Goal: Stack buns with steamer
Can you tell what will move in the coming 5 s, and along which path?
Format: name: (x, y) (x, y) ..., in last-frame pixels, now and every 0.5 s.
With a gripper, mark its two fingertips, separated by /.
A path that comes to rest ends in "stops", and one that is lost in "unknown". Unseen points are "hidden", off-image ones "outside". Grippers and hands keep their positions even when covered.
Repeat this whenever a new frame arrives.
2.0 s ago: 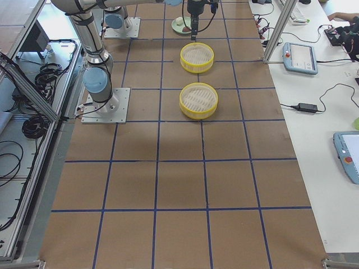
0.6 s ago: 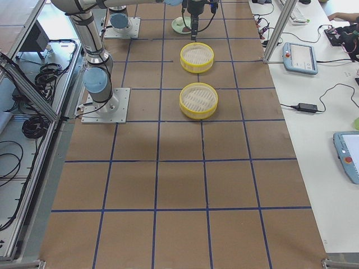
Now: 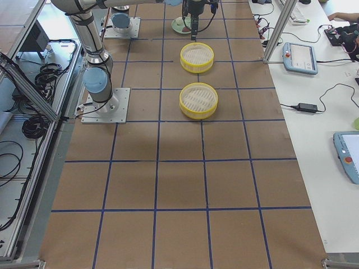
yellow steamer basket: (199, 101) (199, 101) (199, 101) (199, 101) (199, 101) (199, 101) (199, 101) (198, 100) (198, 94) (199, 74) (199, 54)
white bun: (179, 23) (179, 23) (181, 22) (187, 20) (192, 21) (194, 31) (196, 40) (193, 48) (186, 53) hidden hidden
robot's left gripper: (183, 12)/(183, 19) (181, 16)/(181, 22) (178, 20)/(178, 23) (185, 14)/(185, 15) (192, 22)/(192, 22) (195, 41)/(195, 41) (191, 47)/(195, 51) (198, 32)/(198, 39) (192, 26)/(191, 33) (189, 26)/(188, 32) (188, 29)/(188, 31)
robot's right gripper: (193, 28)/(193, 40) (193, 28)/(193, 40) (194, 31)/(194, 42) (201, 59)/(200, 72) (207, 93)/(209, 107) (202, 108)/(204, 121) (197, 110)/(200, 122) (199, 115)/(199, 117) (202, 109)/(202, 110) (204, 81)/(204, 82) (199, 62)/(199, 63)

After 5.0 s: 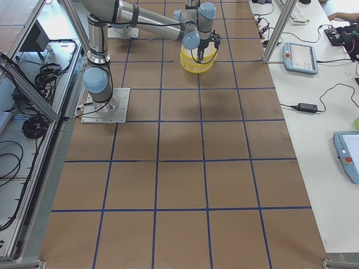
brown bun: hidden hidden hidden hidden hidden hidden hidden hidden (198, 40) (203, 46) (207, 50)
robot's left gripper: (188, 29)/(188, 31) (193, 22)/(193, 23) (199, 20)/(199, 20) (202, 23)/(202, 23) (203, 34)/(203, 34) (203, 35)/(204, 35) (203, 34)/(203, 34) (201, 32)/(202, 36) (198, 30)/(200, 35) (197, 31)/(199, 36) (200, 13)/(201, 18)
robot's right gripper: (199, 62)/(199, 63) (195, 59)/(195, 60) (194, 60)/(194, 61) (194, 60)/(194, 61) (194, 60)/(194, 61) (194, 60)/(194, 61) (197, 55)/(197, 61) (200, 35)/(198, 46) (193, 26)/(191, 37) stops

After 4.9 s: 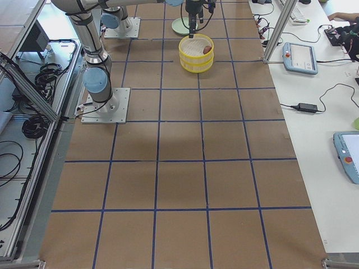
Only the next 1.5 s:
robot's left gripper: (200, 19)/(202, 24) outside outside outside

